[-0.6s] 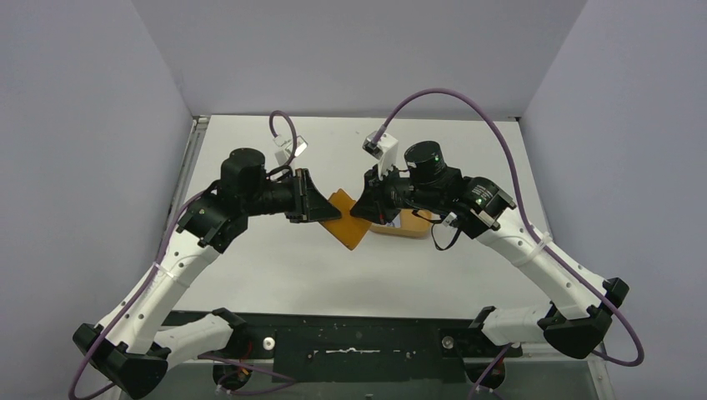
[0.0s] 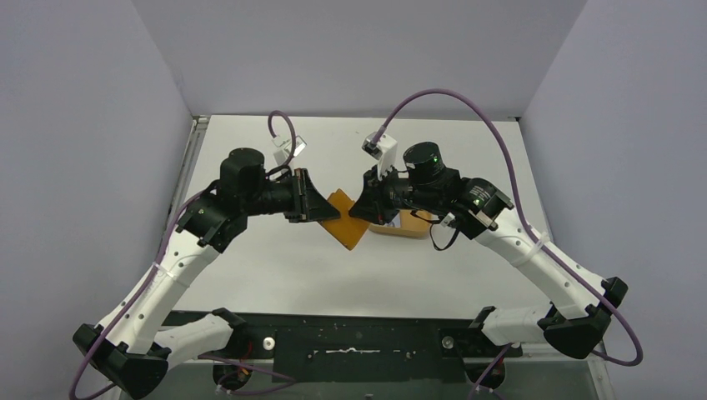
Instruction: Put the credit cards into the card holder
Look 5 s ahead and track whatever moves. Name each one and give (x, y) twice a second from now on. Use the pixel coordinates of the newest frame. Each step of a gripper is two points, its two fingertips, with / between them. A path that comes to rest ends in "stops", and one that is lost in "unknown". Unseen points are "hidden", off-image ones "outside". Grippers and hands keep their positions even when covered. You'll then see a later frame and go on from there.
orange leather card holder: (345, 219) (344, 219) (343, 219) (343, 219) (341, 219) (341, 219) (341, 218) (341, 216) (334, 229) (325, 247) (336, 245)
robot's left gripper: (338, 213)/(339, 213) (338, 213)/(339, 213) (336, 213)/(338, 213) (335, 213)/(336, 213) (335, 213)/(336, 213) (335, 213)/(336, 213) (335, 212)/(336, 212) (336, 209)/(337, 209) (329, 209)/(330, 209) (321, 241)/(322, 240) (330, 240)/(331, 240)
robot's right gripper: (350, 212)/(350, 212) (348, 211)/(348, 211) (346, 212)/(346, 212) (351, 211)/(351, 211) (349, 213)/(349, 213) (348, 213)/(348, 213) (347, 213)/(347, 213) (346, 211)/(346, 211) (351, 214)/(364, 205) (378, 228)/(404, 215) (384, 228)/(413, 218)

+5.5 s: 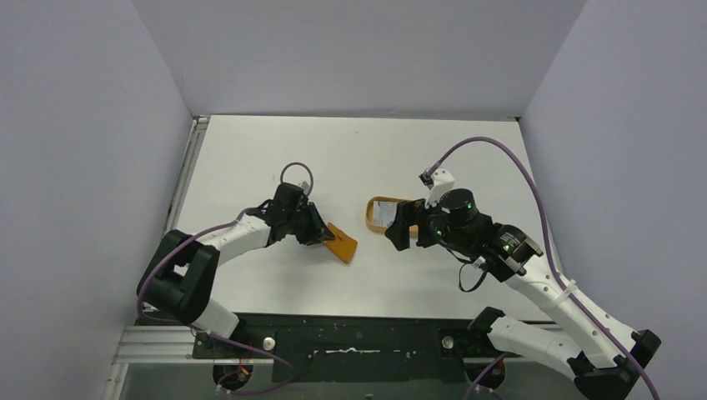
robot's left gripper: (332, 238)/(333, 237) (299, 249)/(319, 242) (337, 234)/(337, 234) (338, 238)/(338, 238) (334, 241)/(334, 241) (334, 245)/(334, 245) (307, 215)/(335, 210) (264, 218)/(297, 214) (256, 223)/(290, 222) (224, 166)/(264, 161) (214, 166)/(255, 160)
robot's right gripper: (387, 232)/(416, 223) (388, 233)/(416, 224) (386, 235)/(414, 226) (386, 236)/(414, 227) (386, 237)/(414, 228) (385, 238)/(413, 229) (391, 230)/(422, 221) (417, 211)/(452, 216) (443, 203)/(476, 214) (489, 123)/(528, 138) (486, 136)/(529, 148)

